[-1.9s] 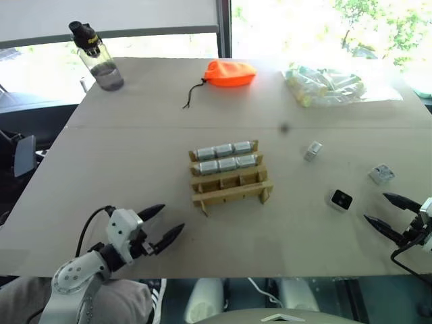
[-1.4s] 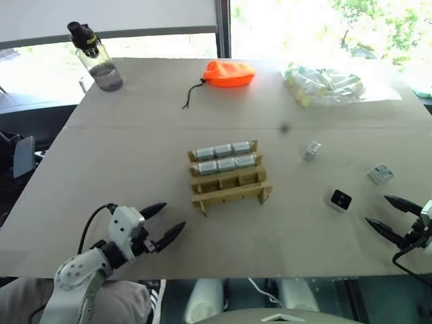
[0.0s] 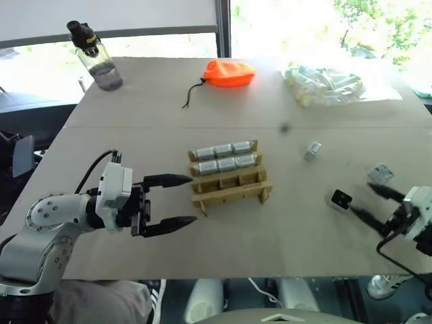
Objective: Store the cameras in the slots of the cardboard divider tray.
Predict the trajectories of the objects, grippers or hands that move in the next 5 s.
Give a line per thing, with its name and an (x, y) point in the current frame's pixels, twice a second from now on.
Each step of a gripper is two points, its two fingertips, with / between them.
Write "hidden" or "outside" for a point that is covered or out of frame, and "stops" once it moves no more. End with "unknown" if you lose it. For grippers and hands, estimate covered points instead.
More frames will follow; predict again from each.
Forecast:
small silver camera: (381, 174) (379, 173) (377, 171) (373, 171) (327, 141) (267, 157) (250, 160) (249, 160) (233, 161) (217, 166) (212, 169)
left gripper: (193, 180)/(198, 218) (197, 169)/(202, 209) (200, 159)/(207, 196) (200, 154)/(211, 189) (220, 135)/(233, 160) (238, 136)/(248, 157) (242, 142)/(249, 159) (241, 149)/(247, 160) (224, 154)/(231, 165) (210, 160)/(215, 173) (206, 162)/(210, 176)
right gripper: (367, 183)/(349, 207) (380, 178)/(357, 192) (389, 173)/(362, 179) (379, 170)/(365, 177) (335, 134)/(321, 153) (270, 144)/(271, 165) (252, 145)/(256, 168) (251, 143)/(254, 169) (291, 163)/(288, 197) (340, 177)/(335, 209) (367, 180)/(360, 211)

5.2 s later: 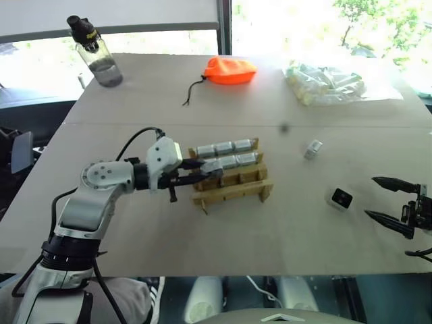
small silver camera: (212, 169) (213, 181) stops
black-faced silver camera: (341, 199) (341, 199) (341, 199) (341, 199) (341, 199) (323, 185) (300, 172) (264, 167) (260, 167) (259, 164) (256, 165)
left gripper: (206, 163)/(210, 176) (207, 174)/(209, 188) (207, 174)/(210, 192) (212, 167)/(217, 200) (215, 166)/(219, 200) (228, 161)/(232, 195) (242, 158)/(247, 190) (256, 159)/(263, 184) (255, 156)/(263, 178) (253, 156)/(261, 173) (249, 157)/(255, 167)
right gripper: (371, 178)/(364, 211) (373, 178)/(365, 210) (372, 181)/(364, 212) (363, 188)/(354, 217) (349, 185)/(333, 209) (329, 174)/(317, 195) (304, 163)/(297, 184) (264, 156)/(267, 178) (258, 155)/(263, 175) (258, 150)/(261, 172) (274, 150)/(271, 184)

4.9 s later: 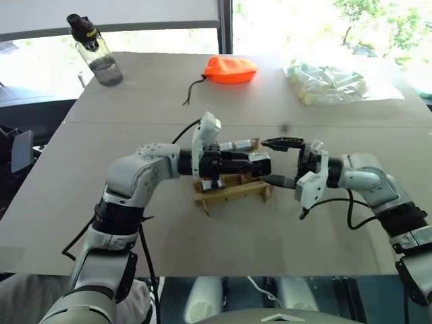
black-faced silver camera: (260, 165) (240, 165) (234, 170) (233, 174) (232, 178) (232, 180) (232, 180) (229, 181) stops
small silver camera: (313, 150) (313, 150) (313, 150) (313, 150) (313, 150) (313, 150) (313, 150) (311, 148) (309, 142) (281, 168) (260, 177)
left gripper: (252, 157)/(259, 167) (233, 159)/(240, 169) (227, 164)/(233, 176) (224, 160)/(231, 177) (221, 150)/(229, 176) (213, 140)/(222, 173) (205, 135)/(215, 168) (204, 131)/(215, 166) stops
right gripper: (261, 143)/(259, 178) (329, 178)/(320, 211) (351, 192)/(346, 224) (351, 186)/(343, 216) (345, 173)/(332, 198) (336, 156)/(316, 172) (323, 146)/(302, 146) (316, 144)/(301, 145) (315, 143)/(302, 144) (284, 163)/(279, 176) (261, 169)/(262, 184)

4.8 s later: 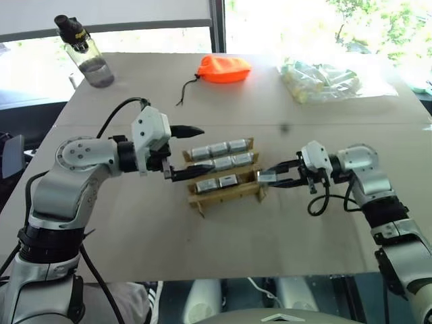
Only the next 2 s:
small silver camera: (267, 177) (250, 177) stops
left gripper: (205, 132)/(215, 167) (199, 133)/(210, 167) (197, 134)/(209, 169) (187, 153)/(199, 184) (177, 171)/(190, 200)
right gripper: (267, 170)/(267, 185) (251, 168)/(254, 184) (249, 165)/(252, 181) (278, 161)/(281, 184) (306, 157)/(311, 187)

